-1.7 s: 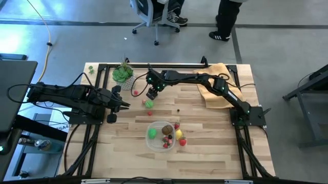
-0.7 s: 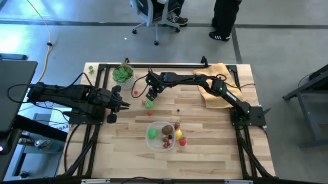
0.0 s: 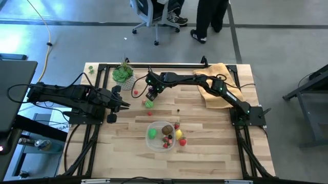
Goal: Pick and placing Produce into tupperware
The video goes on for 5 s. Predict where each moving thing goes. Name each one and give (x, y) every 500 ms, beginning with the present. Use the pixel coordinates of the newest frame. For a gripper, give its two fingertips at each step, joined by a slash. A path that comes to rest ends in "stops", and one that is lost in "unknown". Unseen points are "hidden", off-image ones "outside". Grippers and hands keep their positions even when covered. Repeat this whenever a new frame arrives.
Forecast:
purple toy eggplant: hidden hidden (152, 87) (155, 96) (157, 102) hidden hidden hidden hidden hidden hidden
robot's right gripper: (151, 94)/(154, 91) (151, 94)/(153, 92) (150, 91)/(152, 89) (158, 96)/(159, 93) (159, 114)/(160, 110) (158, 135)/(160, 131) (158, 145)/(159, 141) (158, 145)/(159, 141) (157, 145)/(158, 141) (157, 146)/(158, 140) (156, 151)/(156, 145)

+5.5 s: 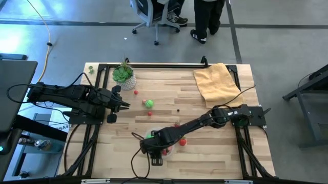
robot's right gripper: (152, 156)/(153, 149) (151, 147)/(152, 140) (170, 133)/(175, 128) (178, 145)/(184, 141) (181, 145)/(187, 142) (181, 145)/(187, 143) (180, 144)/(187, 140) (179, 143)/(186, 140) stops

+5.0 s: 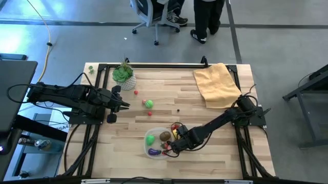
red toy tomato: hidden hidden hidden hidden (162, 137) hidden hidden (156, 145) hidden (157, 146) (157, 147)
robot's right gripper: (178, 145)/(185, 141) (179, 143)/(184, 141) (178, 140)/(183, 138) (170, 140)/(173, 136) (162, 140)/(164, 135) (157, 147)/(157, 141) (157, 149)/(157, 143) (156, 150)/(156, 142) (158, 150)/(158, 141) (162, 155)/(160, 147) (161, 158)/(159, 149)

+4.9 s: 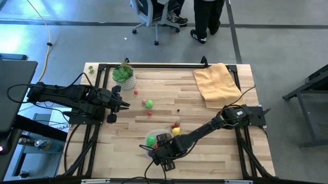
robot's right gripper: (161, 159)/(159, 150) (157, 148)/(157, 139) (164, 138)/(164, 129) (180, 135)/(177, 127) (179, 134)/(176, 127) (178, 136)/(175, 129) stops

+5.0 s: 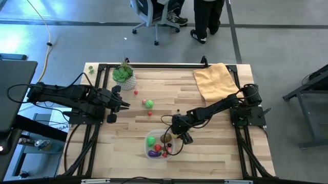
yellow toy lemon: (176, 133) (176, 133) (176, 131) hidden hidden hidden hidden (158, 143) stops
robot's right gripper: (177, 138)/(175, 132) (179, 137)/(176, 131) (179, 134)/(178, 127) (167, 136)/(166, 129) (158, 146)/(156, 139) (159, 148)/(157, 141) (159, 149)/(156, 141) (162, 135)/(160, 126) (177, 123)/(180, 117) (181, 126)/(180, 119) (178, 125)/(176, 119)

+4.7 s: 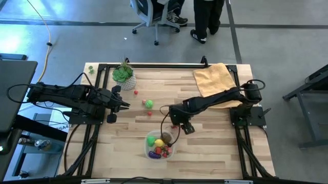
red toy grape bunch: (175, 125) (175, 125) (175, 125) (175, 125) hidden hidden hidden hidden (168, 134) hidden hidden
robot's right gripper: (180, 127)/(178, 121) (179, 126)/(176, 120) (179, 128)/(176, 122) (179, 128)/(174, 121) (179, 129)/(174, 121) (178, 130)/(175, 123) (178, 128)/(176, 124) (178, 125)/(177, 121) (168, 129)/(167, 124) (167, 145)/(165, 141) (167, 149)/(165, 145)

